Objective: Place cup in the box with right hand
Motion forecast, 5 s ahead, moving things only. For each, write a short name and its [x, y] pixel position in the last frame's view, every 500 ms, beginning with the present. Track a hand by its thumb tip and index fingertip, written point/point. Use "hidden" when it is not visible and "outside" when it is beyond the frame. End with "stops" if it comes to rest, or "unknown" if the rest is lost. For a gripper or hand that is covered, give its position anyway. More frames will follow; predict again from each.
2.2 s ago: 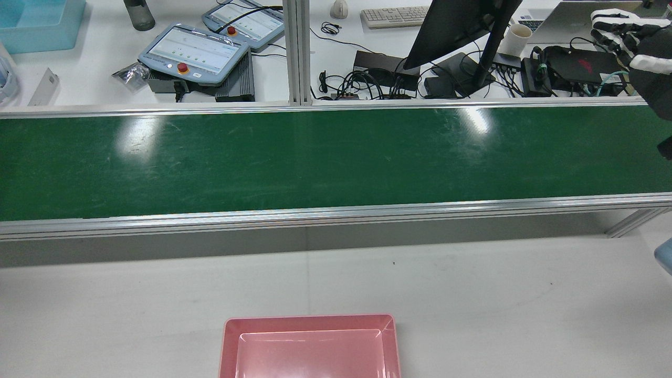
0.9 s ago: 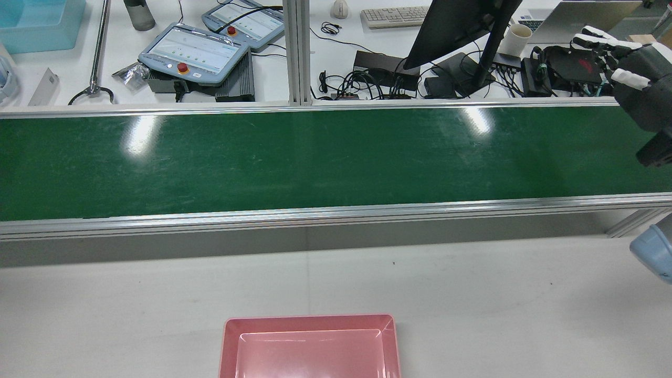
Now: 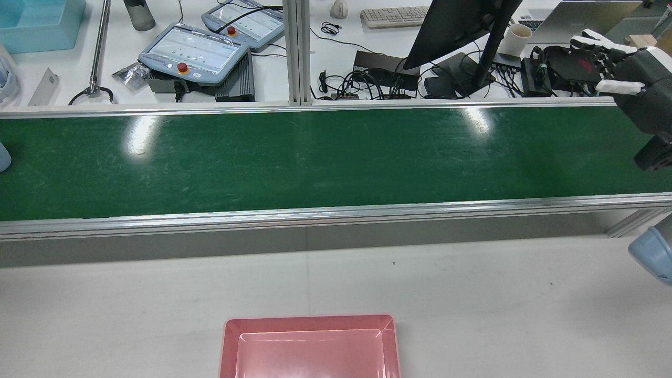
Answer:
blue plastic cup: [1, 154] [17, 144] [43, 142] [69, 140] [104, 139] [146, 138] [173, 137] [205, 136] [243, 135] [270, 134] [296, 133]
right robot hand: [596, 87]/[571, 39] [571, 83]/[564, 46] [569, 100]/[554, 53] [571, 109]/[548, 60] [562, 109]/[540, 66] [552, 110]/[530, 71] [547, 108]/[527, 73] [538, 117]/[522, 78] [530, 125]/[517, 82] [522, 122]/[514, 81] [520, 126]/[509, 85]
human hand on the right: outside outside [412, 1]/[418, 5] [415, 1]/[421, 4] outside outside [424, 1]/[427, 5] [423, 1]/[426, 6] [422, 1]/[425, 6] [420, 1]/[424, 6] [391, 3]/[402, 11]

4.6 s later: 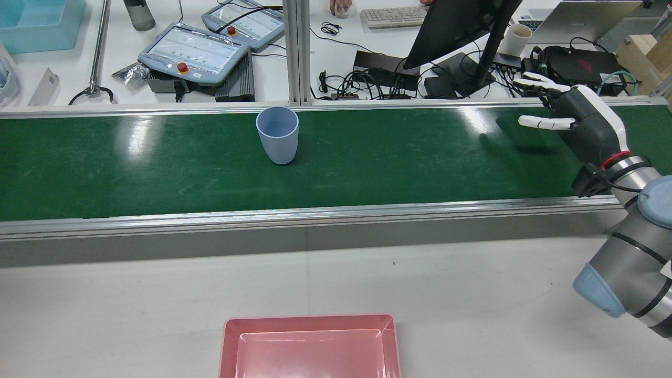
blue plastic cup: [277, 133] [304, 133] [336, 133] [370, 132] [404, 131] [432, 130] [456, 129] [488, 128] [510, 125] [518, 116] [522, 88]
right robot hand: [519, 120]/[513, 81] [520, 128]/[508, 86] [518, 127]/[503, 90] [515, 135]/[495, 98] [508, 140]/[488, 103] [503, 139]/[485, 104] [501, 138]/[484, 105] [501, 139]/[482, 104] [495, 134]/[480, 103] [497, 129]/[490, 102] [499, 107]/[492, 78]
human hand on the right: [420, 1]/[424, 5] [384, 3]/[396, 12] [389, 2]/[397, 11] [391, 1]/[397, 7] [388, 1]/[395, 4] outside outside outside outside outside outside

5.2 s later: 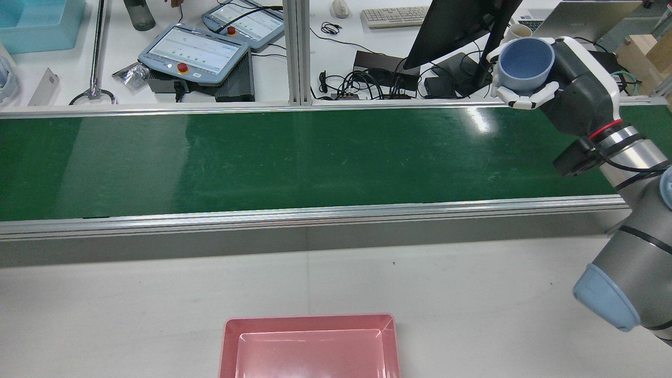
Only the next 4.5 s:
blue plastic cup: [524, 68] [438, 126] [395, 184] [336, 301] [331, 315] [332, 298] [334, 318] [344, 349] [360, 376] hidden
metal reacher tool: [97, 58] [88, 55] [88, 56] [77, 55] stops
right robot hand: [499, 90]/[488, 57] [418, 157]/[400, 125] [382, 215]/[357, 190] [334, 336]/[300, 314] [332, 341]/[291, 323] [339, 293]/[283, 293] [344, 281]/[283, 293] [350, 276]/[288, 268] [408, 224]/[345, 164] [471, 148]/[415, 88]

